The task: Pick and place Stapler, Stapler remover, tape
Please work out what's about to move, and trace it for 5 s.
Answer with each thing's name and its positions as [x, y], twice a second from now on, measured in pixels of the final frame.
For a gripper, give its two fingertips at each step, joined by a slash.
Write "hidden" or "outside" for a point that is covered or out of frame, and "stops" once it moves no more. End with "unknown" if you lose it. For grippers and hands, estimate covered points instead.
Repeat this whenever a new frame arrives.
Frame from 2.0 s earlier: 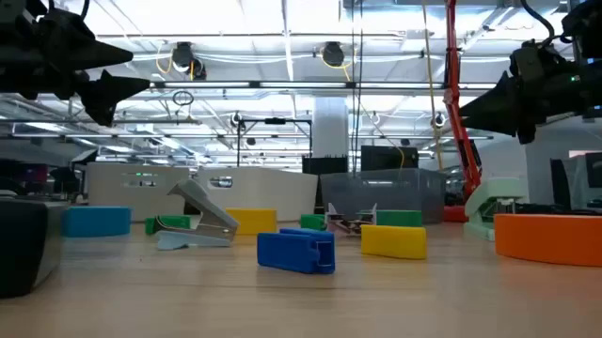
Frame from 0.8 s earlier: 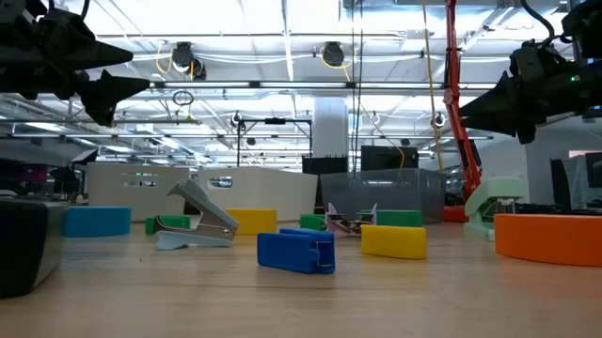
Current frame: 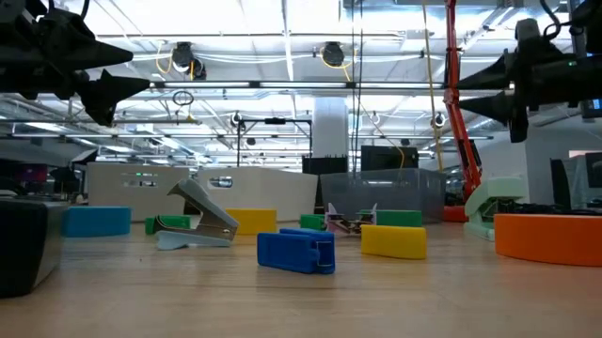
robot's left gripper: [148, 81]/[130, 56] [151, 81]/[137, 57] [152, 84]/[140, 59] [152, 84]/[140, 60] [152, 90]/[140, 68] stops
robot's right gripper: [453, 90]/[455, 106] [453, 87]/[454, 104] [446, 14]/[441, 33] [456, 33]/[457, 45] [486, 65]/[486, 65] [525, 77]/[526, 77] [516, 67]/[521, 69] [494, 76]/[530, 87] [453, 122]/[508, 147] [473, 141]/[529, 161] [465, 157]/[515, 176]

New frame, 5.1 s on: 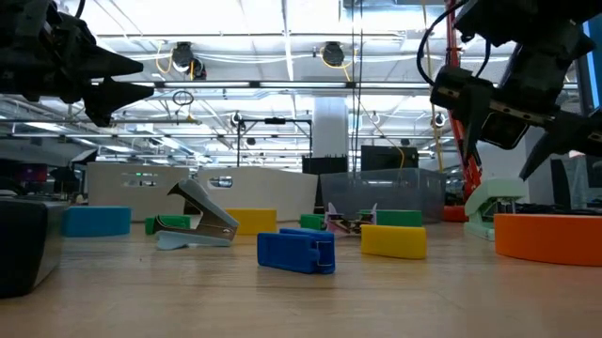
mint green stapler: [496, 208] [498, 208] [508, 207] [512, 200] [499, 185] [461, 160] [406, 121] [368, 94] [342, 75] [341, 71] [349, 83]
robot's left gripper: [153, 89]/[142, 67] [153, 89]/[142, 67] [153, 89]/[142, 67] [153, 82]/[142, 56] [152, 64]/[140, 33] [153, 61]/[144, 28] [169, 49]/[164, 17] [219, 40]/[219, 11] [261, 26]/outside [292, 45]/[290, 22] [304, 57]/[307, 41]
robot's right gripper: [467, 165]/[517, 183] [466, 198]/[512, 214] [485, 207]/[533, 221] [495, 208]/[522, 217] [488, 185]/[512, 196] [446, 158]/[463, 171] [393, 114]/[404, 128] [364, 85]/[371, 100] [343, 73]/[346, 88] [346, 74]/[348, 88] [352, 83]/[355, 96]

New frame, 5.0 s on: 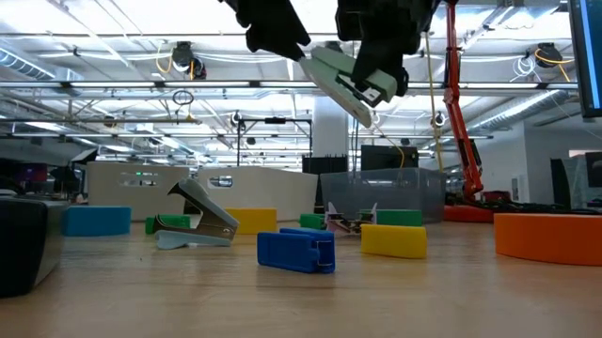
mint green stapler: [349, 83] [330, 64] [331, 56] [330, 54] [319, 65] [281, 95] [210, 109] [158, 109] [148, 139] [148, 160] [145, 177]
robot's left gripper: [304, 57]/[307, 41] [305, 55]/[306, 36] [319, 49]/[317, 22] [321, 40]/[318, 15] [317, 39]/[314, 22] [281, 90]/[281, 81] [209, 85]/[216, 84] [153, 98]/[166, 97] [144, 128]/[158, 127] [144, 148]/[159, 150] [143, 161]/[158, 163]
robot's right gripper: [352, 83]/[355, 96] [334, 60]/[335, 76] [335, 52]/[335, 69] [334, 50]/[333, 68] [333, 50]/[333, 69] [351, 64]/[351, 87] [365, 75]/[364, 97] [355, 88]/[356, 106] [345, 92]/[348, 108] stops

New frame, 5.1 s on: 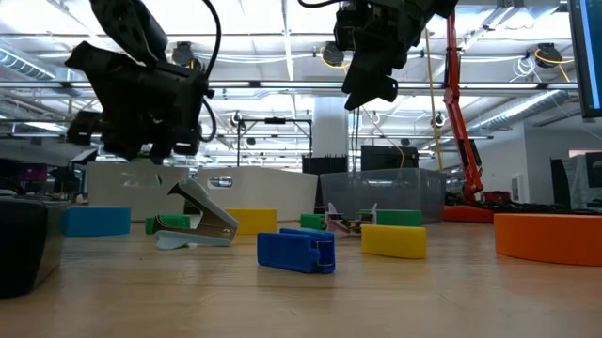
robot's left gripper: [144, 163]/[158, 165] [141, 166]/[166, 169] [144, 150]/[169, 151] [167, 100]/[186, 89] [196, 83]/[212, 54] [200, 81]/[218, 43] [222, 35]/outside outside outside outside/[7, 37] outside
robot's right gripper: [344, 92]/[348, 108] [344, 92]/[348, 108] [344, 92]/[348, 108] [352, 97]/[351, 110] [369, 98]/[365, 109] [416, 84]/[412, 99] [454, 80]/[445, 96] [470, 81]/[459, 98] [474, 76]/[463, 94] stops

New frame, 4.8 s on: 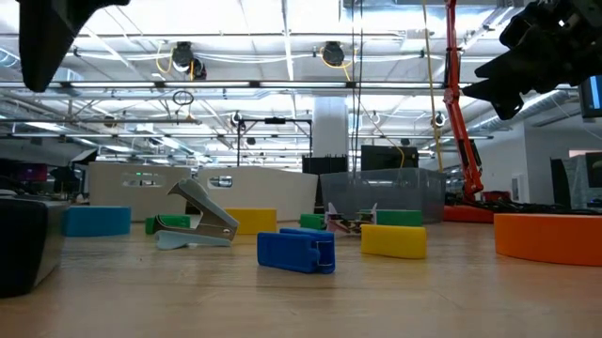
black stapler: [26, 245] [26, 245] [24, 245] [18, 242] [20, 237] [55, 115] [140, 65] [236, 41] [331, 16] [354, 22] [352, 26]
robot's left gripper: outside/[22, 97] outside outside outside outside outside/[13, 158] [191, 31]/[202, 23] outside outside [342, 14]/[349, 7] [337, 13]/[344, 6]
robot's right gripper: [474, 76]/[463, 94] [474, 76]/[463, 94] [474, 76]/[463, 94] [474, 76]/[463, 94] [474, 76]/[463, 94] [470, 62]/[459, 82] [471, 6]/[455, 31] outside [466, 16]/[436, 13] [445, 30]/[413, 8] [399, 51]/[372, 18]

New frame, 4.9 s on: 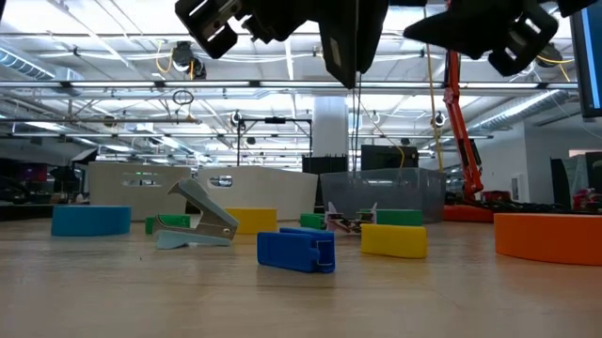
black stapler: [353, 26] [350, 25] [349, 25] [347, 27] [345, 26] [347, 29] [348, 33] [347, 40] [346, 47] [335, 52] [319, 53]
robot's left gripper: [337, 15]/[344, 9] [335, 7]/[343, 0] [334, 5]/outside [325, 11]/[333, 4] [324, 15]/outside [325, 22]/[341, 6] [327, 36]/[342, 19] [321, 56]/[335, 40] [307, 45]/[319, 31] [267, 32]/[278, 20] [257, 10]/outside
robot's right gripper: [401, 36]/[375, 5] [373, 46]/[347, 10] [348, 73]/[329, 42] [341, 70]/[327, 48] [339, 69]/[327, 48] [340, 74]/[328, 53] [343, 82]/[331, 61] [347, 93]/[334, 72] [355, 106]/[341, 86] [351, 115]/[340, 100] [347, 107]/[342, 101]

